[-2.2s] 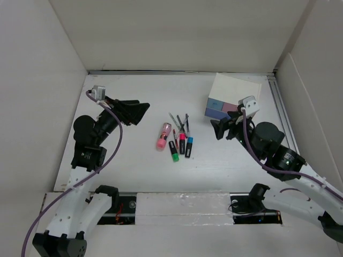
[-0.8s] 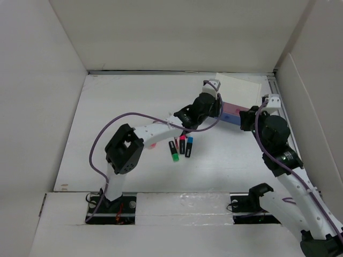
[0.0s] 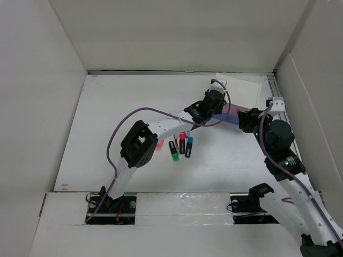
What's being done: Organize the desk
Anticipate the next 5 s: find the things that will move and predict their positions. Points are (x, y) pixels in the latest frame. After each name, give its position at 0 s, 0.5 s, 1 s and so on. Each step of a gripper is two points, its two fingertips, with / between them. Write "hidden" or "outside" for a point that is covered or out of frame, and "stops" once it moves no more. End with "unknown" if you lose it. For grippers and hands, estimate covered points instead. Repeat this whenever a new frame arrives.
robot's left gripper: (216, 102)/(221, 103) (214, 102)/(219, 104) (211, 103)/(218, 105) (211, 106)/(216, 107) (211, 105)/(217, 107) (212, 104)/(217, 106) (214, 104)/(217, 105) (213, 105)/(216, 106) (209, 114)/(213, 115) (206, 121)/(210, 123) (206, 125)/(209, 126)
robot's right gripper: (239, 111)/(244, 111) (237, 111)/(243, 111) (235, 111)/(240, 110) (235, 111)/(240, 111) (233, 112)/(239, 111) (232, 112)/(237, 112) (232, 112)/(238, 111) (234, 112)/(240, 111) stops

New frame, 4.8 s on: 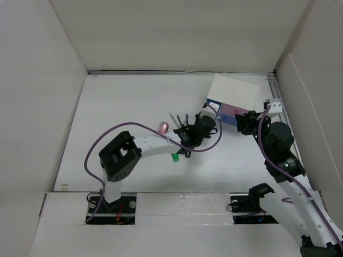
pink-capped clear tube: (161, 136) (163, 136) (160, 136) (157, 135) (158, 135) hidden hidden hidden (167, 115) (187, 112) (205, 109)
light blue drawer: (214, 107) (213, 108) (211, 112) stops
robot's left gripper: (206, 124)/(209, 125) (204, 124)/(210, 126) (187, 122)/(194, 124) (149, 142)/(162, 140) (150, 144)/(163, 143) (153, 139)/(164, 139) (156, 139)/(164, 139) (157, 140)/(164, 140) (160, 121)/(168, 120) (181, 109)/(189, 110) (198, 108)/(206, 109)
robot's right gripper: (236, 113)/(242, 113) (235, 114)/(242, 113) (237, 113)/(241, 113) (231, 117)/(237, 116) (230, 117)/(235, 116) (229, 117)/(235, 116) (229, 117)/(235, 116) (230, 117)/(236, 116) (230, 117)/(236, 116) (232, 116)/(238, 115) (233, 116)/(239, 115)

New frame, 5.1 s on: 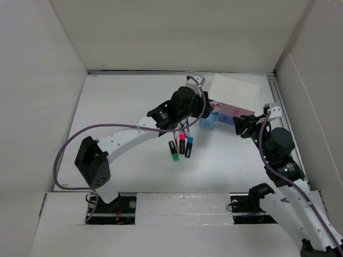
light blue drawer: (210, 115) (210, 115) (210, 115) (210, 115) (210, 115) (210, 115) (210, 115) (211, 112) (213, 108) hidden (214, 104)
robot's left gripper: (203, 106)/(211, 108) (209, 107)/(217, 109) (206, 108)/(215, 110) (208, 108)/(217, 110) (207, 109)/(218, 112) (208, 109)/(210, 109) (202, 136)/(204, 137) (211, 126)/(212, 126) (214, 118)/(215, 119) (217, 109)/(218, 109) (215, 110)/(217, 110)
robot's right gripper: (233, 116)/(239, 115) (234, 117)/(240, 116) (234, 117)/(240, 116) (235, 117)/(241, 116) (235, 117)/(241, 116) (238, 117)/(238, 117) (236, 118)/(236, 118) (236, 118)/(236, 118) (235, 118)/(235, 118) (235, 118)/(235, 118) (233, 119)/(233, 119)

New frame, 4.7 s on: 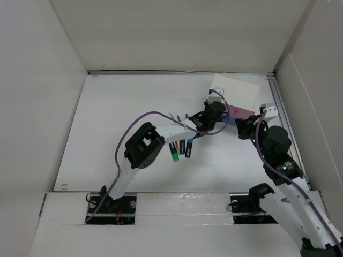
pink drawer: (237, 111) (237, 111) (237, 111) (237, 111) (239, 110) (238, 113) (238, 117) (237, 120) (236, 123) stops
robot's left gripper: (217, 109)/(218, 109) (201, 112)/(212, 114) (168, 121)/(180, 122) (160, 128)/(172, 129) (163, 128)/(175, 129) (167, 129)/(178, 131) (173, 132)/(183, 134) (174, 132)/(185, 134) (174, 131)/(185, 134) (154, 124)/(165, 123) (144, 124)/(154, 122)
robot's right gripper: (235, 118)/(235, 118) (231, 120)/(233, 120) (227, 122)/(233, 123) (233, 111)/(239, 113) (237, 110)/(240, 111) (237, 108)/(239, 109) (233, 121)/(236, 121) (230, 131)/(233, 132) (229, 136)/(235, 138) (231, 126)/(239, 127) (201, 123)/(201, 123)

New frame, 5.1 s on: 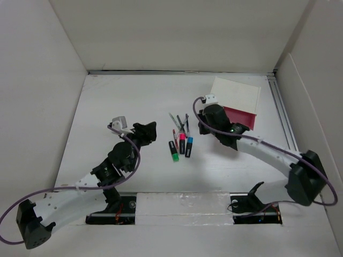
dark blue pen: (188, 124) (188, 124) (188, 124) (188, 124) (188, 124) (188, 124) (188, 123) (186, 113) (228, 91) (238, 108) hidden
purple and clear pen: (182, 127) (182, 127) (182, 127) (167, 129) (157, 131) (148, 132) stops
robot's right gripper: (199, 124)/(199, 124) (180, 123)/(185, 122) (185, 122)/(189, 122) (182, 127)/(184, 126) (179, 124)/(181, 123) (188, 120)/(191, 119) (187, 123)/(190, 123) (186, 114)/(186, 114) (227, 87)/(227, 87) (239, 109)/(239, 109) (242, 111)/(242, 111)

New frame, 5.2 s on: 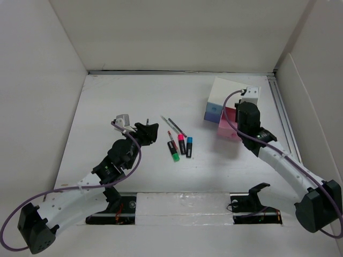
dark gray pen: (177, 127) (177, 127) (177, 127) (177, 127) (177, 128) (176, 129) (175, 130) (175, 130) hidden hidden (186, 105)
robot's right gripper: (245, 108)/(245, 108) (239, 114)/(244, 114) (226, 111)/(226, 111) (180, 122)/(182, 121) (178, 125)/(179, 124) (177, 126)/(179, 125) (177, 128)/(178, 127) (174, 126)/(176, 124) (173, 128)/(175, 127) (174, 123)/(180, 119) (171, 100)/(182, 95)

